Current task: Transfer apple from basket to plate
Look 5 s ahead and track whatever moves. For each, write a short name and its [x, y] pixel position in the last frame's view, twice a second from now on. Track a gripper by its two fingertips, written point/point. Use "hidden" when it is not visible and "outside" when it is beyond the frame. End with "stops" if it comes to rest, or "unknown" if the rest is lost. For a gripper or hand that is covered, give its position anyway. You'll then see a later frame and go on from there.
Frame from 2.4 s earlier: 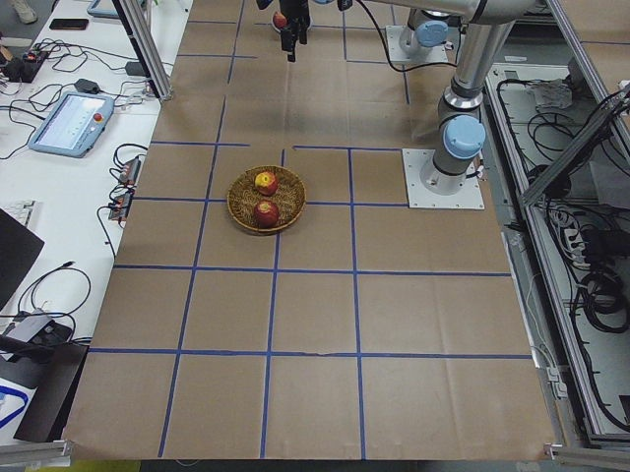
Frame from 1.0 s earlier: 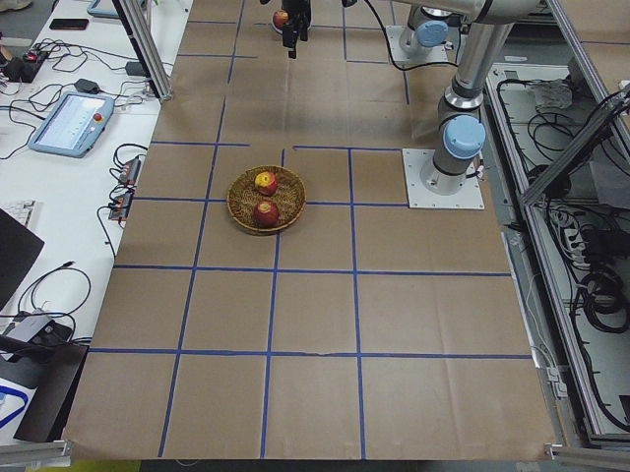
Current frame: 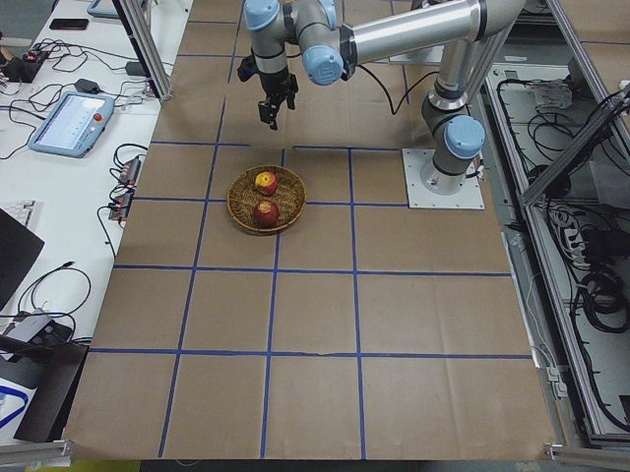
red-yellow apple: [266, 183] [266, 183] [266, 183] [265, 178] [264, 171] [265, 141] [272, 94] [279, 87] [279, 93] stops
right gripper: [275, 129]/[292, 108] [260, 170]/[280, 149] [254, 186]/[275, 167] [253, 185]/[272, 168] [254, 178]/[270, 163] [258, 147]/[271, 134] [267, 100]/[276, 89] [275, 92]/[281, 81] [274, 98]/[281, 87] [275, 89]/[281, 75] [276, 79]/[281, 63]

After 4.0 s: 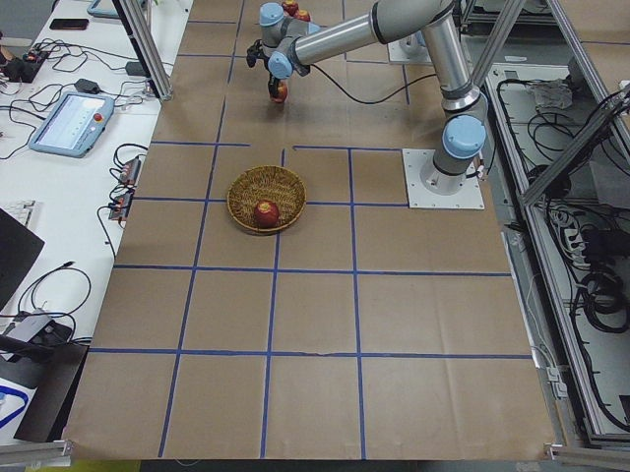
red-yellow apple: [279, 93] [279, 93] [279, 93] [279, 93] [279, 93] [279, 93] [279, 93] [277, 86] [274, 75] [272, 64] hidden
right gripper: [274, 98]/[281, 87] [275, 89]/[281, 75] [276, 79]/[281, 63] [292, 71]/[299, 53] [314, 62]/[323, 42] [313, 66]/[322, 47] [311, 71]/[321, 52] stops
left gripper: outside outside outside outside outside outside [282, 94]/[285, 80] [280, 88]/[282, 74] [275, 78]/[278, 66] [271, 69]/[274, 58] outside

